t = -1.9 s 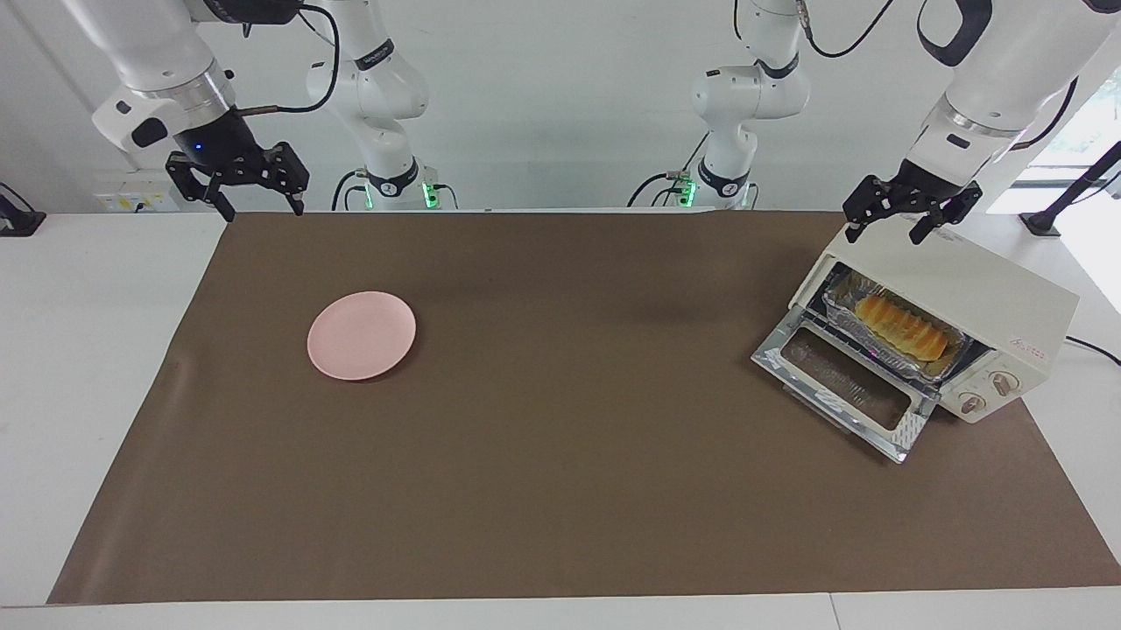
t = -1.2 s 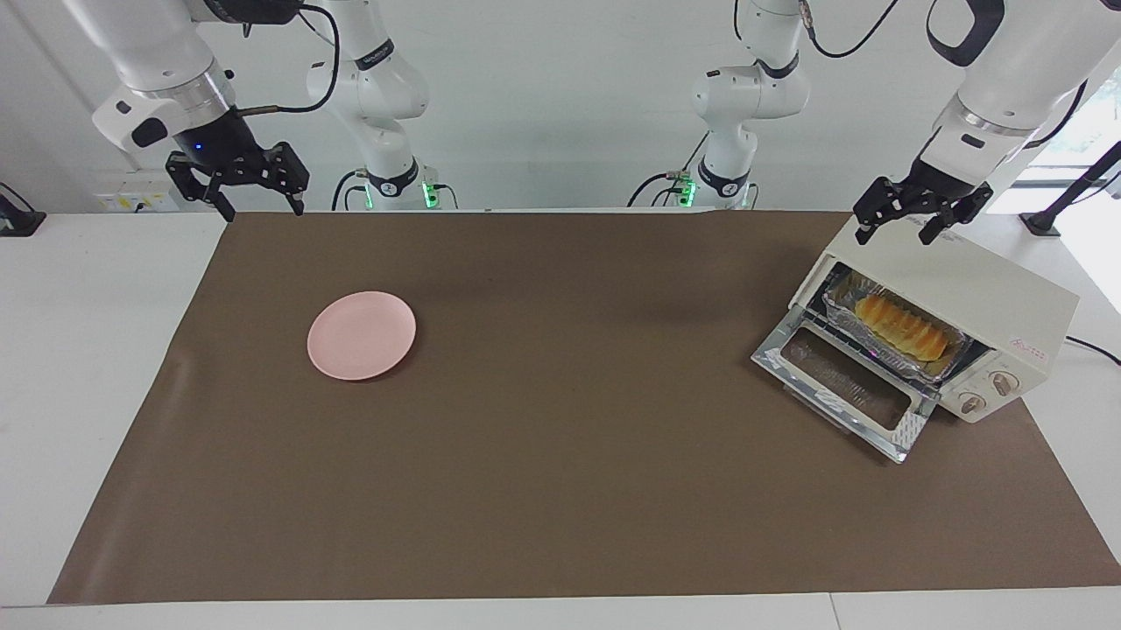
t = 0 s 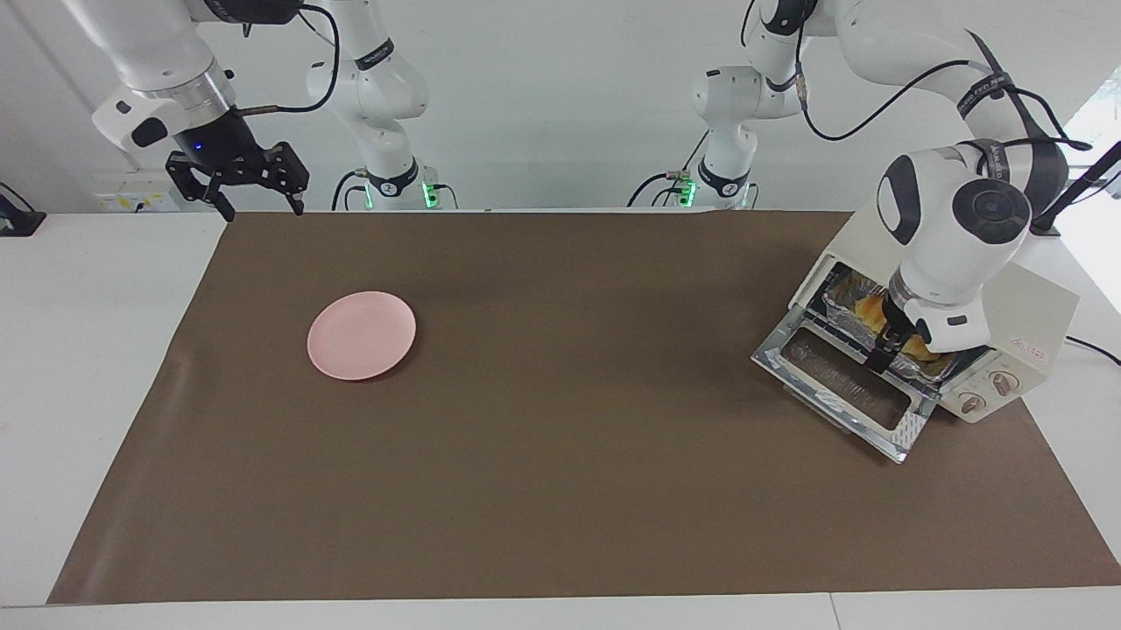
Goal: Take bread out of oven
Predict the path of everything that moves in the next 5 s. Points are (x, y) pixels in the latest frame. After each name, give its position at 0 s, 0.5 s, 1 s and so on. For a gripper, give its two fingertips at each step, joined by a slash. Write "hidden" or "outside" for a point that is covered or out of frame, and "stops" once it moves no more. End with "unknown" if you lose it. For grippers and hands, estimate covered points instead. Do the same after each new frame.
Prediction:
golden bread loaf: (900, 327) (900, 327) (900, 327) (870, 340) (831, 356) (730, 366) (642, 374) (618, 378) (610, 375) stops
foil tray: (893, 326) (893, 326) (893, 326) (861, 336) (821, 350) (726, 358) (639, 365) (613, 369) (603, 364) stops
robot's left gripper: (876, 366)/(901, 324) (856, 378)/(879, 338) (858, 369)/(873, 343) (865, 352)/(865, 352) (796, 365)/(796, 364) (667, 350)/(667, 350) (597, 358)/(597, 358) (577, 367)/(577, 367) (569, 365)/(570, 365) (550, 363)/(584, 364) (675, 357)/(728, 345)
robot's right gripper: (233, 216)/(298, 211) (233, 216)/(298, 211) (234, 216)/(298, 211) (234, 216)/(298, 211) (234, 216)/(298, 211) (234, 216)/(298, 211) (232, 214)/(296, 209) (232, 213)/(295, 208) (232, 213)/(296, 208) (232, 213)/(296, 208) (273, 222)/(335, 220)

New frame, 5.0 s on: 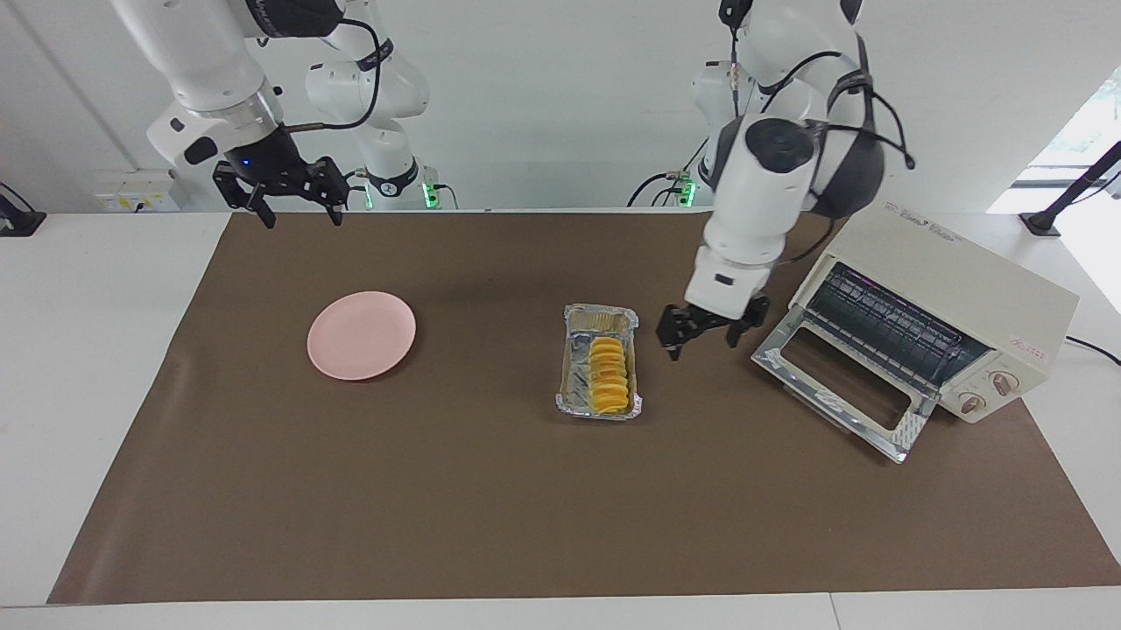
golden bread loaf: (608, 374) (608, 374) (608, 374) (608, 374) (608, 374) (606, 374) (601, 377) (555, 385) (424, 409) (395, 428) (370, 446)
foil tray: (599, 362) (599, 362) (599, 362) (599, 362) (599, 362) (596, 362) (592, 364) (551, 375) (417, 395) (383, 416) (352, 437)
robot's left gripper: (668, 358)/(722, 346) (850, 293)/(901, 278) (865, 239)/(918, 229) stops
robot's right gripper: (271, 221)/(333, 219) (389, 282)/(447, 287) (480, 339)/(532, 353) (530, 360)/(580, 371) (533, 362)/(580, 370) (542, 362)/(567, 366) (557, 367)/(557, 367) (530, 362)/(530, 362) (381, 393)/(382, 393) (315, 432)/(316, 432) (311, 434)/(331, 431)

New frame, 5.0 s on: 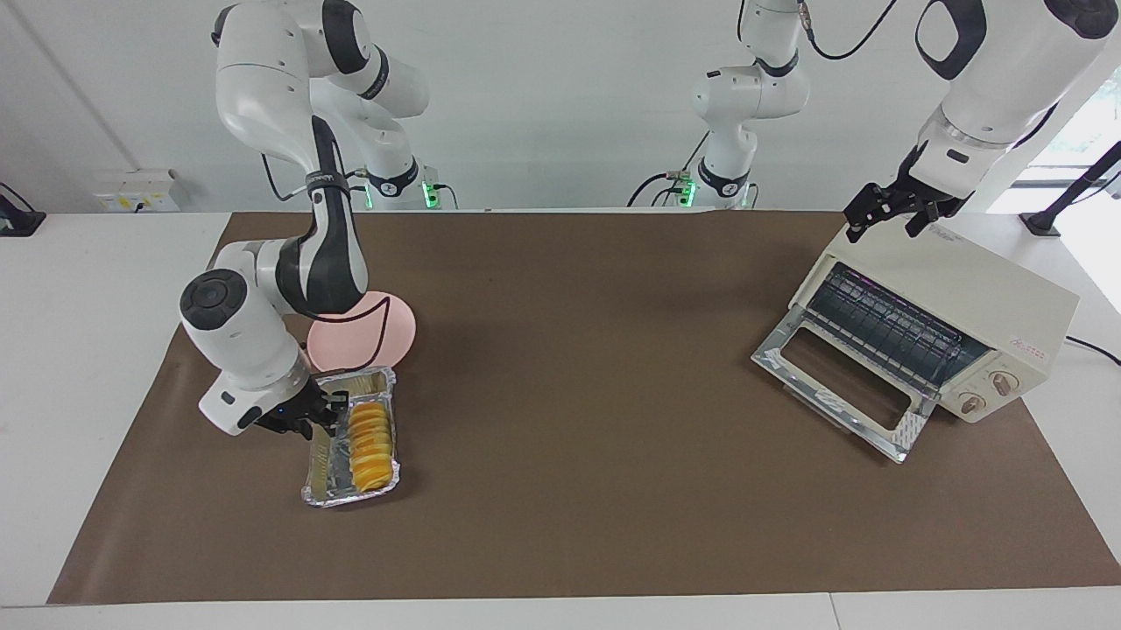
golden bread loaf: (370, 446) (371, 446) (371, 446) (371, 446) (370, 448) (365, 450) (350, 420) (360, 351) (370, 329) stops
robot's right gripper: (311, 435)/(330, 432) (293, 412)/(351, 402) (311, 432)/(367, 420) (332, 438)/(386, 425) (338, 440)/(386, 429) (356, 437)/(366, 435) (343, 404)/(349, 402) (355, 330)/(360, 329) (369, 316)/(374, 316) (369, 316)/(379, 315) (333, 297)/(382, 292)

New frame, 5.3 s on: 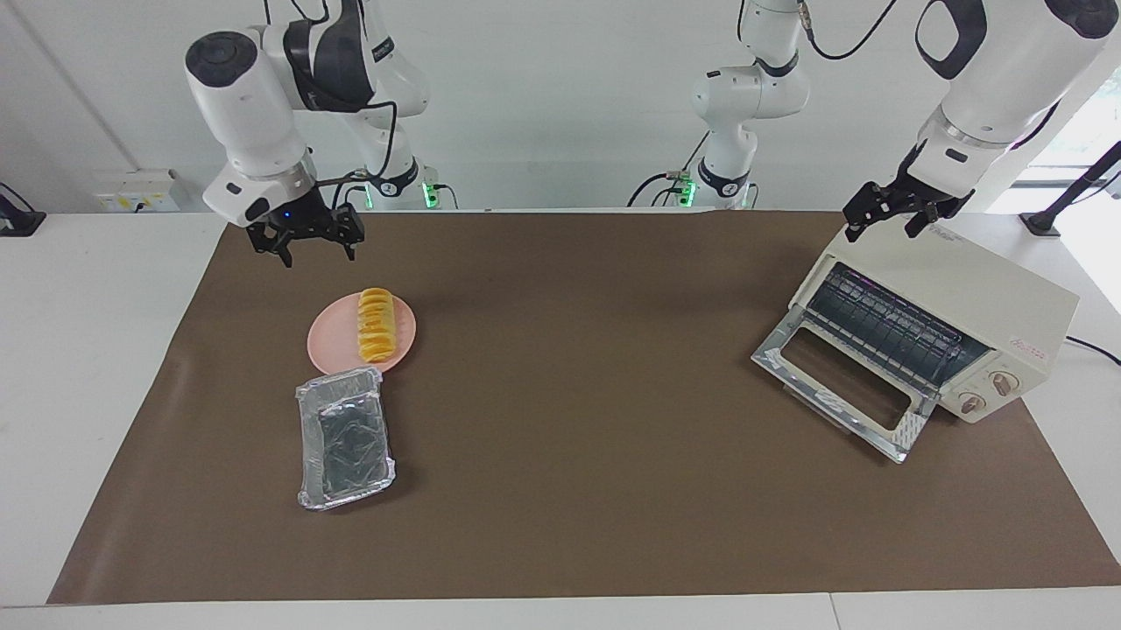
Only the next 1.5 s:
robot's right gripper: (293, 264)/(351, 257) (235, 207)/(300, 199) (227, 220)/(291, 212) (220, 221)/(284, 213)

